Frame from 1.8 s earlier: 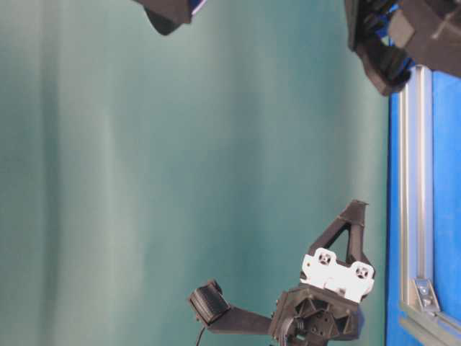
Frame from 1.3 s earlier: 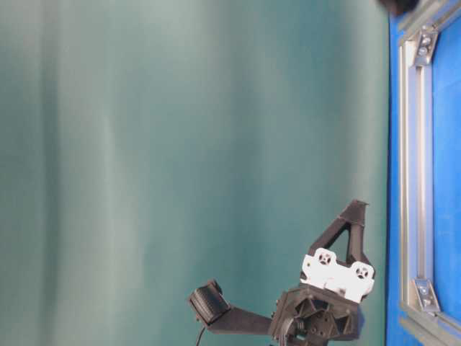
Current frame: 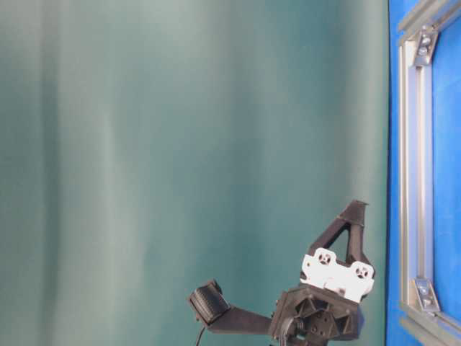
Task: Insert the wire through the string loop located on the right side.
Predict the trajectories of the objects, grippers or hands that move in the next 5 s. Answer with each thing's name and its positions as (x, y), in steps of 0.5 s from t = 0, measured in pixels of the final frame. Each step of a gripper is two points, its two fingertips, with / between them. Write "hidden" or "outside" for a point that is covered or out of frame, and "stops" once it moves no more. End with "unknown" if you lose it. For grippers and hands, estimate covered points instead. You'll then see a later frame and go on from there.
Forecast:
left gripper: (361, 201)/(361, 201) (361, 201)/(361, 201) (361, 201)/(361, 201) (361, 201)/(361, 201) (361, 201)/(361, 201) (361, 201)/(361, 201) (360, 201)/(360, 201) (366, 200)/(366, 200) (396, 197)/(395, 197) (425, 194)/(423, 193) (447, 180)/(444, 180)

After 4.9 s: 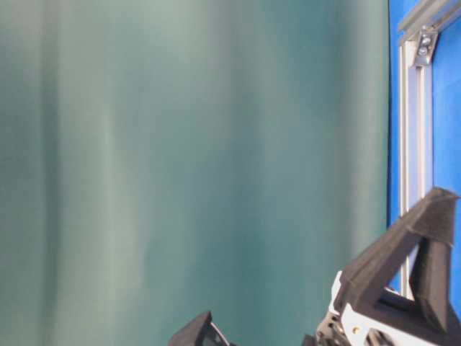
left gripper: (448, 192)/(445, 191) (445, 143)/(442, 142) (437, 1)/(435, 1) outside outside outside outside outside outside outside outside

